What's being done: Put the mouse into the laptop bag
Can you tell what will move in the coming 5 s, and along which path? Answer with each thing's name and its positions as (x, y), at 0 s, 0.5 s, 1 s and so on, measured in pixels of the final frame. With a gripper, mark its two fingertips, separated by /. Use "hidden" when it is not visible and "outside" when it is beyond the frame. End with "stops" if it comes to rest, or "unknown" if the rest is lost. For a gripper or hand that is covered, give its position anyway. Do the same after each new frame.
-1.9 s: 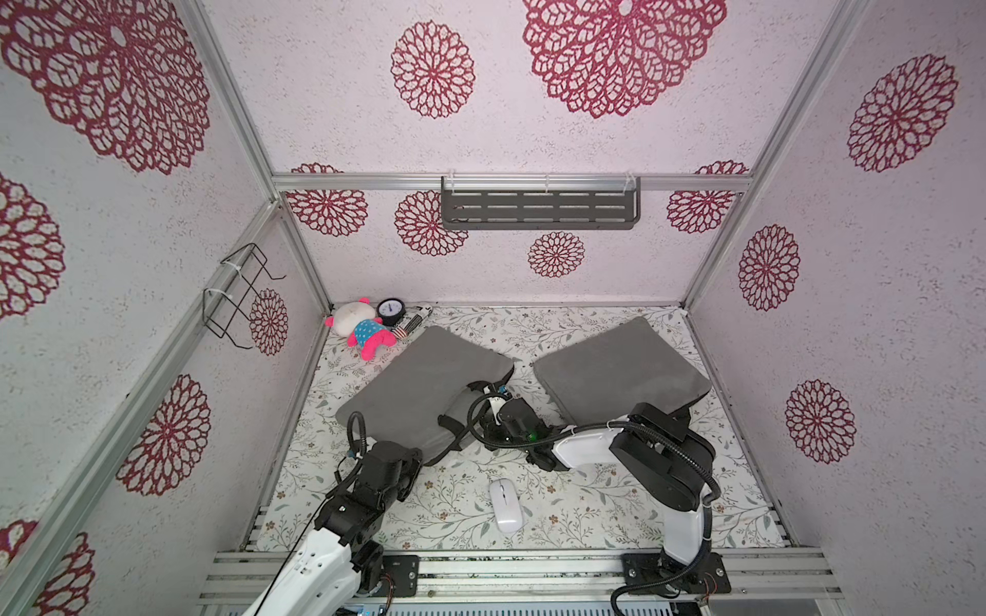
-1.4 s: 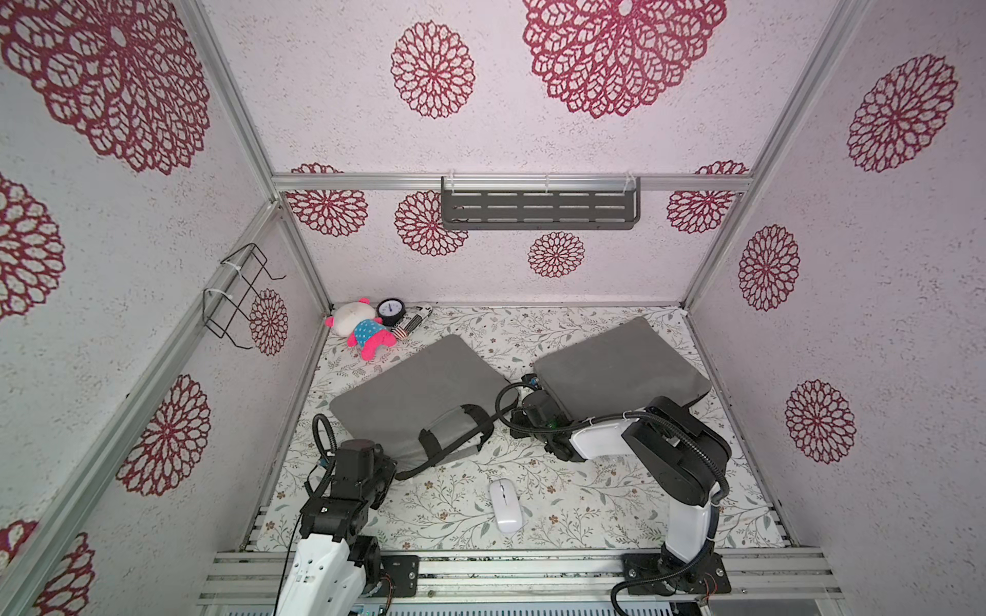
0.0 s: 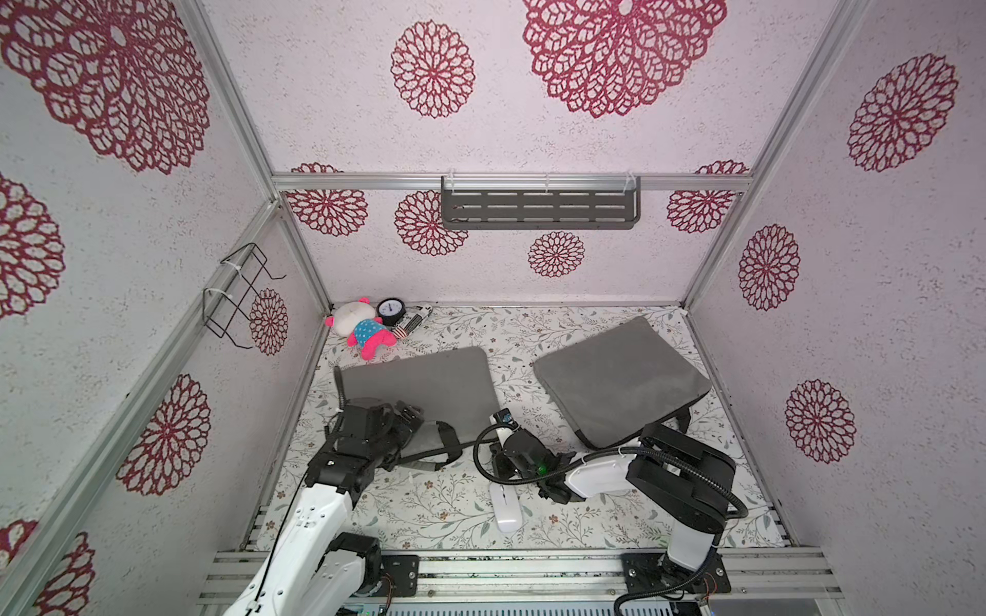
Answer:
grey laptop bag: (419, 402) (410, 405) (412, 404) (413, 403) (413, 403) (403, 407) (396, 408) stops
robot's left gripper: (402, 444)/(422, 411) (455, 452)/(478, 424) (460, 442)/(462, 438) (460, 439)/(462, 437) (461, 438)/(463, 436) (453, 443)/(454, 440) (421, 471)/(437, 441) (441, 469)/(447, 456) (447, 461)/(448, 459) stops
robot's right gripper: (491, 448)/(492, 448) (477, 462)/(478, 462) (476, 461)/(476, 460) (489, 452)/(490, 451) (492, 445)/(493, 445) (487, 454)/(488, 453) (455, 466)/(456, 465) (449, 478)/(450, 477) (461, 472)/(462, 471) (468, 455)/(469, 454) (466, 449)/(467, 449)

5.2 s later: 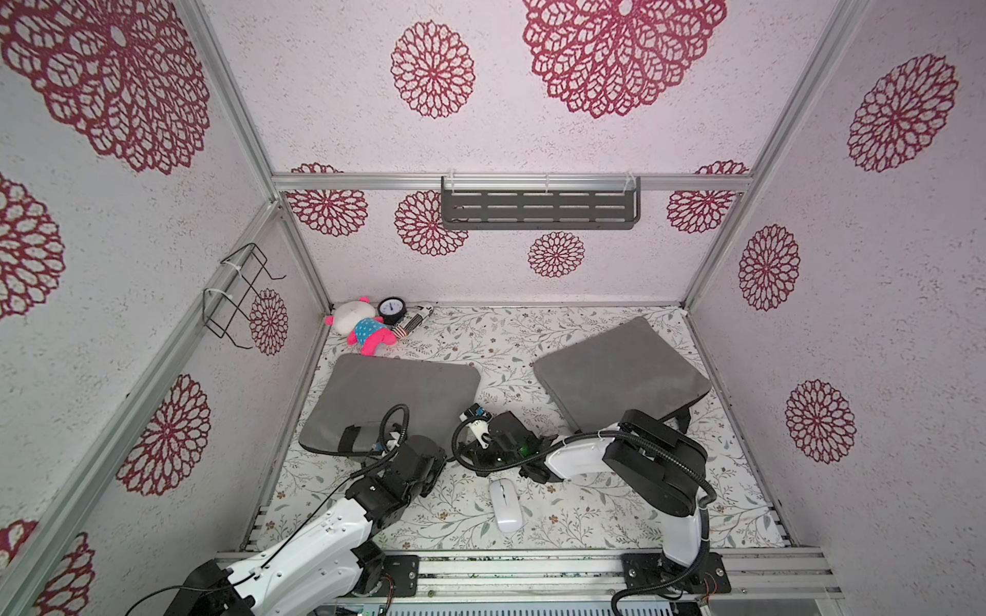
grey laptop bag: (391, 408) (393, 411) (389, 410) (389, 414) (385, 415) (408, 406) (411, 406) (409, 407) (402, 407) (416, 397) (433, 390)
robot's left gripper: (442, 455)/(443, 453) (444, 456)/(446, 454) (439, 454)/(440, 452) (447, 456)/(448, 454) (456, 463)/(469, 441) (430, 450)/(452, 416) (385, 478)/(405, 440) (370, 488)/(387, 449) (365, 483)/(384, 445) (361, 436)/(384, 405) (348, 402)/(373, 367)
robot's right gripper: (466, 449)/(467, 448) (473, 450)/(474, 449) (467, 446)/(468, 445) (472, 446)/(473, 446) (478, 415)/(479, 415) (499, 387)/(507, 386) (504, 387)/(518, 385) (500, 390)/(520, 388) (487, 397)/(496, 396) (472, 437)/(481, 434) (427, 498)/(444, 482)

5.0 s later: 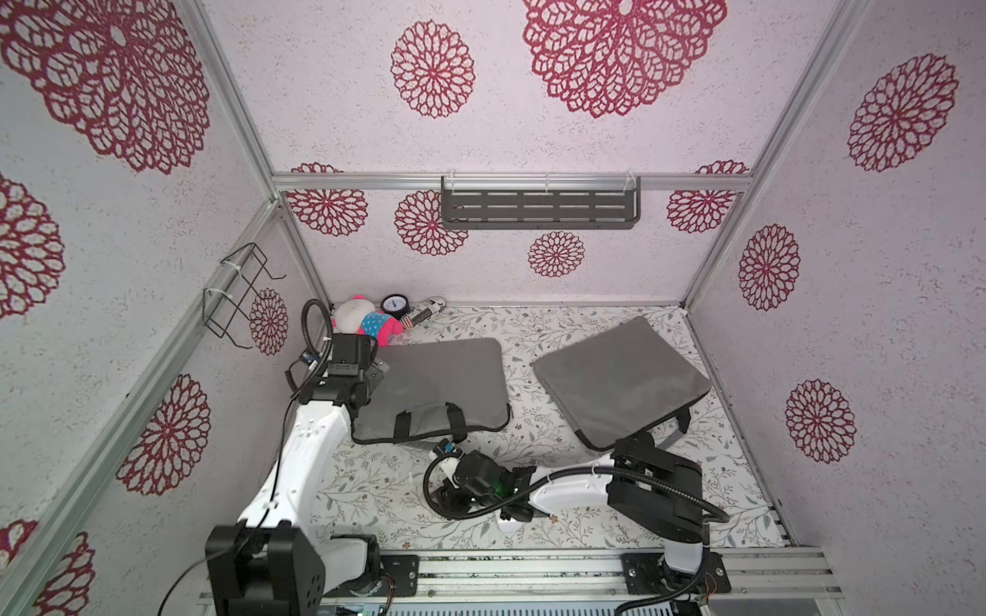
grey laptop bag: (433, 390) (430, 390) (427, 390) (400, 412) (389, 424) (386, 426) (379, 427) (375, 422) (374, 416) stops
robot's left gripper: (348, 402)/(373, 367) (365, 480)/(384, 441) (397, 472)/(416, 435) (375, 469)/(392, 432) (341, 463)/(363, 425) (322, 476)/(342, 435) (338, 468)/(359, 430) (328, 437)/(352, 403) (325, 409)/(349, 377) (319, 409)/(346, 373) (483, 396)/(515, 380)
robot's right gripper: (427, 498)/(444, 482) (474, 402)/(498, 394) (487, 394)/(500, 393) (459, 444)/(462, 443) (410, 500)/(426, 486) (449, 437)/(473, 424) (441, 435)/(462, 423) (426, 472)/(447, 454) (409, 481)/(430, 461) (476, 439)/(503, 425) (591, 404)/(626, 409)

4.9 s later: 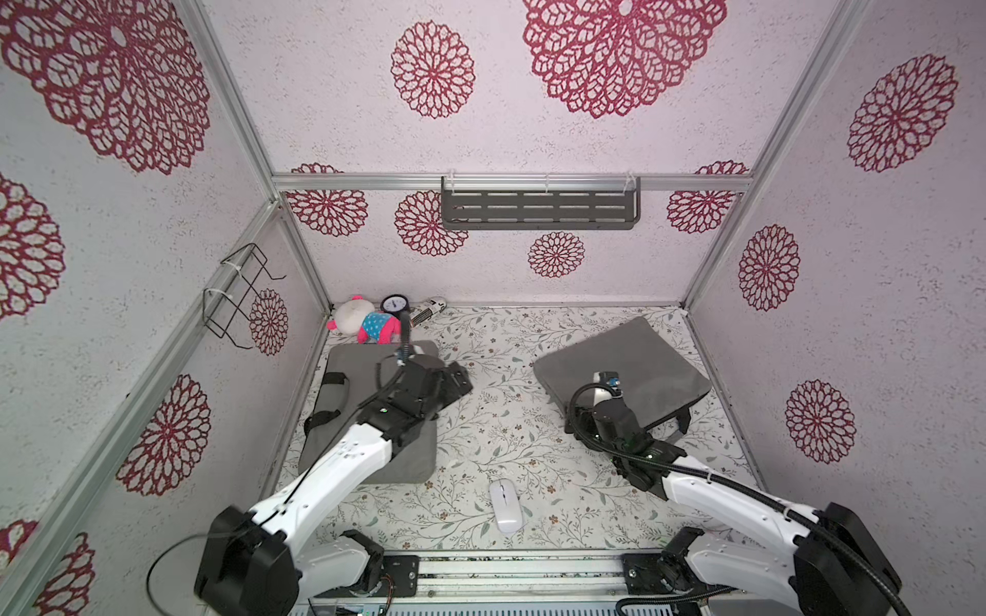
grey laptop bag: (621, 380) (621, 380) (625, 378) (631, 374) (623, 374) (587, 381) (552, 388) (542, 390) (534, 387) (523, 385) (522, 384)
robot's left gripper: (435, 393)/(466, 372) (555, 399)/(587, 386) (558, 399)/(589, 383) (570, 386)/(582, 379) (567, 385)/(571, 382) (512, 385)/(516, 384) (465, 380)/(485, 374) (456, 382)/(493, 370) (475, 401)/(509, 387) (491, 377)/(523, 365) (505, 364)/(537, 354)
robot's right gripper: (564, 404)/(597, 405) (630, 409)/(667, 423) (629, 408)/(663, 422) (627, 409)/(661, 422) (624, 409)/(659, 422) (621, 409)/(659, 422) (618, 409)/(656, 422) (616, 406)/(651, 420) (594, 412)/(617, 421) (564, 436)/(581, 439) (545, 435)/(570, 437)

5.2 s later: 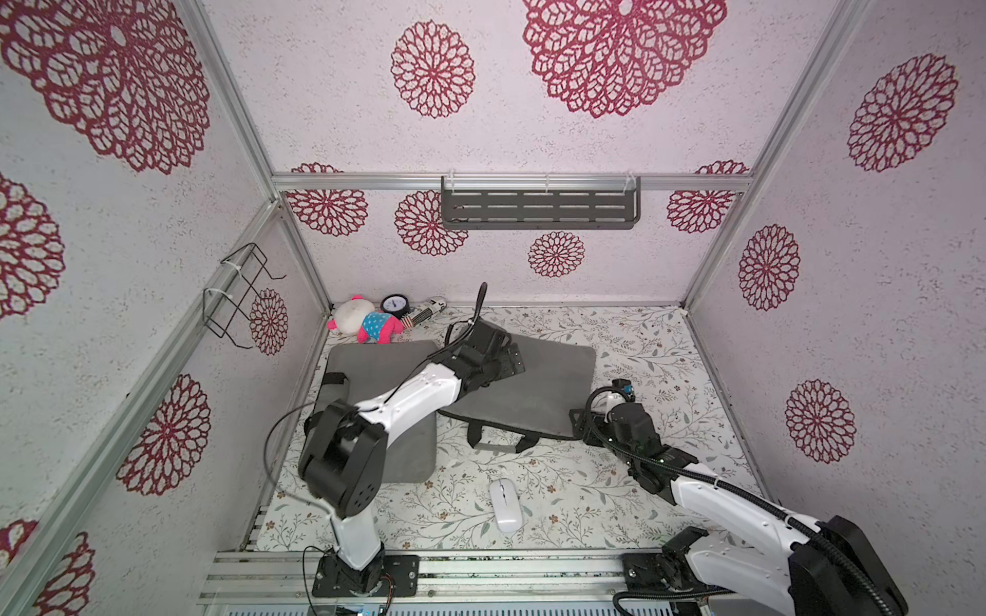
robot's left gripper: (488, 372)/(522, 360) (480, 413)/(511, 396) (490, 405)/(519, 387) (497, 377)/(528, 363) (478, 379)/(509, 365) (468, 382)/(499, 366) (468, 387)/(499, 371) (469, 387)/(500, 371) (470, 387)/(501, 371) (471, 390)/(502, 374) (477, 394)/(508, 378)
robot's right gripper: (571, 413)/(598, 418) (604, 408)/(628, 416) (576, 399)/(589, 403) (574, 411)/(577, 412) (562, 423)/(576, 425) (555, 435)/(569, 434) (554, 447)/(572, 441) (552, 455)/(574, 447) (547, 447)/(569, 440) (542, 444)/(563, 436) (549, 446)/(552, 445)

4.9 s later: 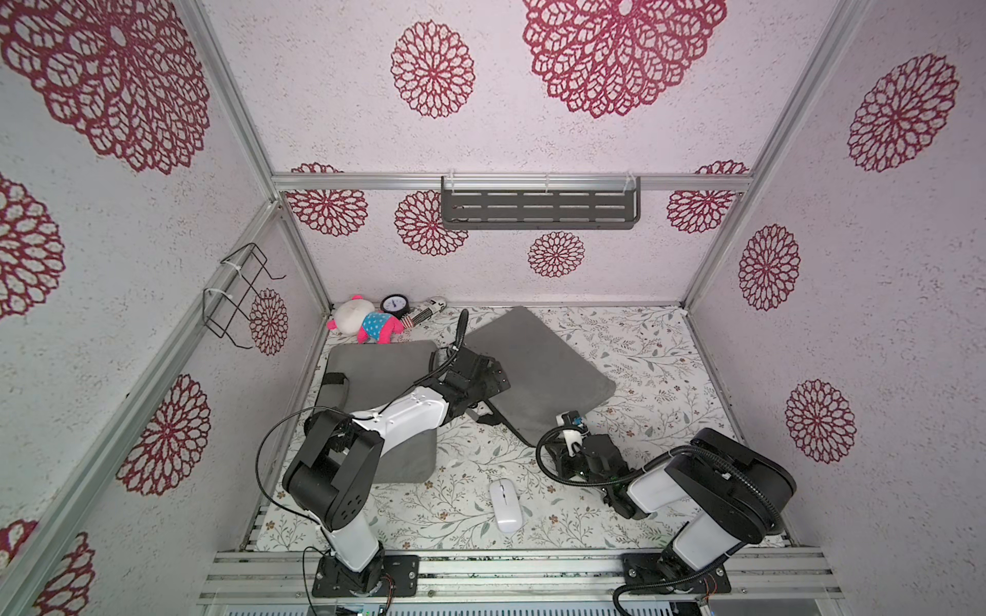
grey laptop bag: (532, 374) (533, 374) (546, 372) (555, 371) (569, 377) (580, 382) (584, 383) (584, 383) (578, 383) (566, 383) (572, 388)
robot's left gripper: (475, 392)/(506, 376) (484, 399)/(515, 383) (515, 400)/(531, 392) (518, 400)/(541, 390) (487, 371)/(520, 357) (479, 371)/(507, 354) (503, 376)/(529, 360) (516, 380)/(530, 371) (515, 376)/(520, 372) (505, 380)/(509, 377) (509, 398)/(532, 382)
robot's right gripper: (546, 446)/(553, 443) (556, 448)/(557, 447) (561, 453)/(562, 452) (560, 447)/(561, 447) (606, 440)/(607, 440) (653, 447)/(654, 448) (652, 451)/(653, 452) (645, 451)/(646, 452) (608, 444)/(609, 445) (595, 442)/(597, 442) (630, 440)/(631, 441)

